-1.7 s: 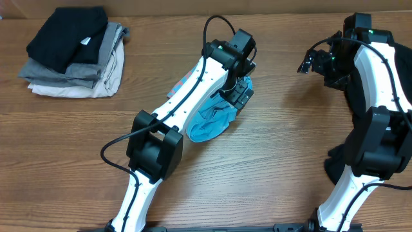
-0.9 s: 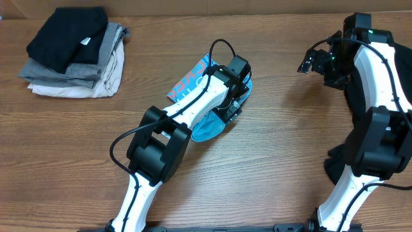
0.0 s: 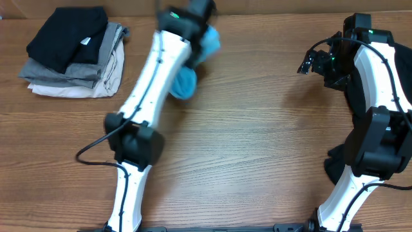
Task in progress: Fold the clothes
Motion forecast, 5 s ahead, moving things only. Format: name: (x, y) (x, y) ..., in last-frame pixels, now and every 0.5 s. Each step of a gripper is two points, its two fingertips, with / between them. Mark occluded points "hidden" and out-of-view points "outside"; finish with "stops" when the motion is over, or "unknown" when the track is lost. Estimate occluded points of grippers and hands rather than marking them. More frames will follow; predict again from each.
light blue printed T-shirt: (186, 57) (105, 42) (24, 27) (38, 28) (59, 46) stops
robot's left gripper: (175, 53)/(176, 54) outside (8, 8)/(10, 8) (29, 21)/(31, 21) (66, 32)/(98, 39) (82, 8)/(116, 16) (72, 10)/(108, 15) stops
robot's right gripper: (298, 72)/(324, 84) (298, 74)/(324, 86) (298, 77)/(324, 89) (297, 77)/(323, 90) (296, 77)/(322, 89) (298, 75)/(325, 87) (299, 71)/(327, 81) (333, 51)/(373, 60) (332, 49)/(372, 57) (308, 34)/(353, 29) (294, 116)/(329, 110)

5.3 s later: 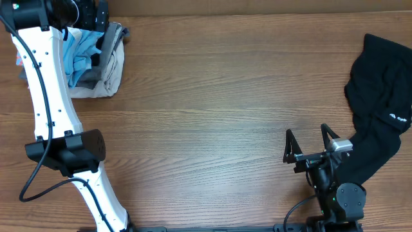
robot's left gripper: (71, 10)/(108, 15) (71, 10)/(108, 15) (71, 10)/(108, 15) (71, 9)/(108, 15) (59, 42)/(103, 49) (84, 147)/(123, 151) (92, 131)/(133, 137) (109, 133)/(145, 140) (114, 134)/(150, 140) stops

